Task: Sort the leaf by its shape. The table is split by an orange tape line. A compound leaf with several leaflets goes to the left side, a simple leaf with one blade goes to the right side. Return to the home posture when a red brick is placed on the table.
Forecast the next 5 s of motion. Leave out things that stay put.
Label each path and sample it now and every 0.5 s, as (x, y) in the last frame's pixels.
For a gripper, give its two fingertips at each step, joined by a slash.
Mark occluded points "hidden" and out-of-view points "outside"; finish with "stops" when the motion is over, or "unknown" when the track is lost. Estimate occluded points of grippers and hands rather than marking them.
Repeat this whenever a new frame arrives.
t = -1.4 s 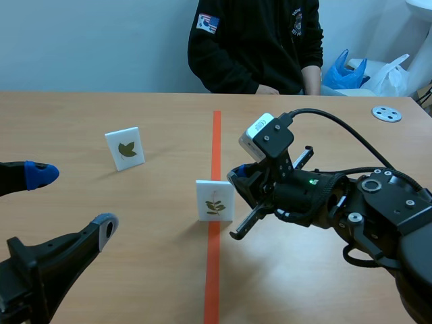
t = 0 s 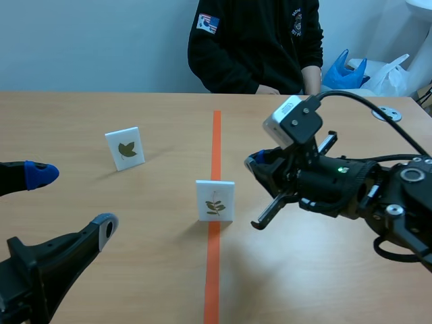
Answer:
white card with compound leaf picture: (215, 200) (215, 200) (215, 200) (215, 200) (215, 200) (215, 200) (215, 200) (215, 200) (215, 200) (215, 201) (234, 189)
robot's right gripper: (253, 159)/(253, 159) (334, 136)/(334, 136) (429, 153)/(429, 153) outside outside (405, 185)/outside (325, 206)/(371, 187) (259, 197)/(297, 165) (209, 212)/(247, 179) (190, 222)/(216, 197) (211, 211)/(214, 208)

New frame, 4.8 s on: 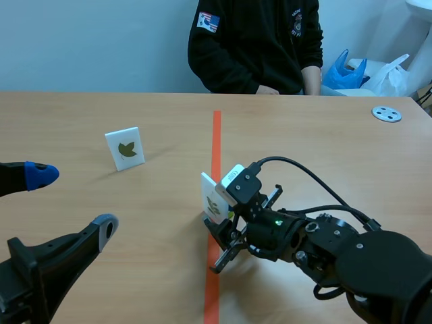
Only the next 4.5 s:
white card with compound leaf picture: (215, 201) (263, 170) (311, 140) (373, 140) (415, 162) (412, 181) (396, 194) stops
robot's right gripper: (206, 216)/(218, 204) (210, 191)/(212, 189) (278, 142)/(281, 140) (384, 153)/(387, 153) (413, 176)/(416, 176) (397, 198)/(400, 198) (378, 180)/(425, 184) (421, 155)/outside (372, 179)/outside (350, 219)/(426, 195)

